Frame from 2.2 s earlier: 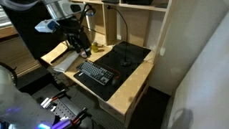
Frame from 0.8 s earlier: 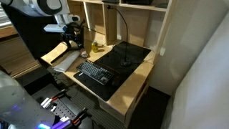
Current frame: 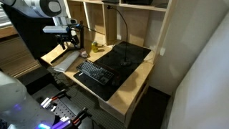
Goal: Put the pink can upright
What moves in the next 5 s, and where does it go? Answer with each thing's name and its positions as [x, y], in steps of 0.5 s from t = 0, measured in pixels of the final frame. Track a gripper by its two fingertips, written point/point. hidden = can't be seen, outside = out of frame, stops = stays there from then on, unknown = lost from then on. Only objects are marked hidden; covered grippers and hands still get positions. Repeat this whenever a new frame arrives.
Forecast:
gripper: [76, 49]/[65, 49] [73, 47]/[62, 49] [75, 50]/[63, 53] [81, 44]/[71, 46] [81, 41]/[71, 44] [83, 43]/[74, 46] [83, 44]/[75, 46] [84, 44]/[76, 47] [84, 44]/[76, 46] [85, 42]/[77, 45] [83, 43]/[75, 45]

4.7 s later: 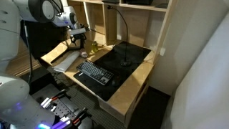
pink can: [83, 53] [83, 53] [83, 53] [83, 53] [84, 52] [85, 50] [85, 49] [84, 48] hidden hidden hidden
grey plastic bag: [67, 62] [67, 62] [67, 62] [67, 63] [69, 62] [71, 60] [72, 60] [72, 60] [71, 61] stops
gripper: [85, 43]/[77, 45] [83, 43]/[75, 45] [84, 48]/[76, 49] [86, 51]/[78, 53] [85, 52]/[80, 54] [84, 49]/[79, 51] [88, 44]/[83, 47] [84, 44]/[79, 47] [83, 47]/[79, 50] [86, 48]/[81, 50] [83, 46]/[78, 49]

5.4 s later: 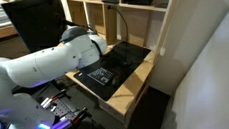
gripper: [83, 47]/[78, 50] [85, 47]/[80, 49] [85, 47]/[80, 50] [87, 49]/[81, 51] [85, 49]/[79, 52] [80, 44]/[73, 47] [79, 41]/[72, 45] [83, 38]/[75, 42] [83, 45]/[75, 48] [83, 42]/[77, 47] [85, 44]/[78, 48]

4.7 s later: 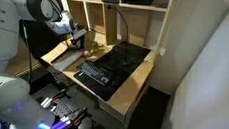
pink can: [86, 54] [86, 54] [85, 54] [85, 53] [86, 53] [86, 53] [86, 53] [88, 53] stops
gripper: [83, 42]/[77, 46] [85, 44]/[78, 48] [84, 45]/[78, 49] [85, 46]/[79, 49] [84, 45]/[78, 49] [84, 45]/[79, 49] [84, 45]/[79, 49] [87, 47]/[82, 51] [94, 52]/[89, 56] [91, 50]/[86, 54] [90, 50]/[84, 54]

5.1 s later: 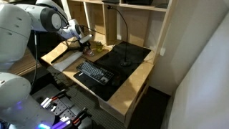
gripper: [90, 50]/[84, 54] [90, 51]/[85, 55] [92, 51]/[87, 55] [92, 52]/[87, 55] [92, 51]/[87, 55] [91, 51]/[87, 55] [91, 51]/[87, 56] [93, 51]/[88, 55] [92, 51]/[88, 55] [91, 52]/[88, 55] [85, 52]/[81, 54]

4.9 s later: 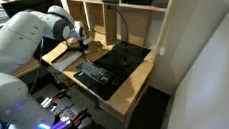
pink can: [87, 52] [79, 48] [83, 47] hidden hidden hidden hidden hidden hidden hidden hidden
gripper: [86, 52]/[83, 54] [77, 46]/[74, 49] [85, 44]/[81, 47] [88, 43]/[83, 46] [84, 45]/[79, 47] [85, 46]/[81, 48] [88, 47]/[84, 50] [87, 48]/[83, 51] [87, 48]/[83, 50] stops

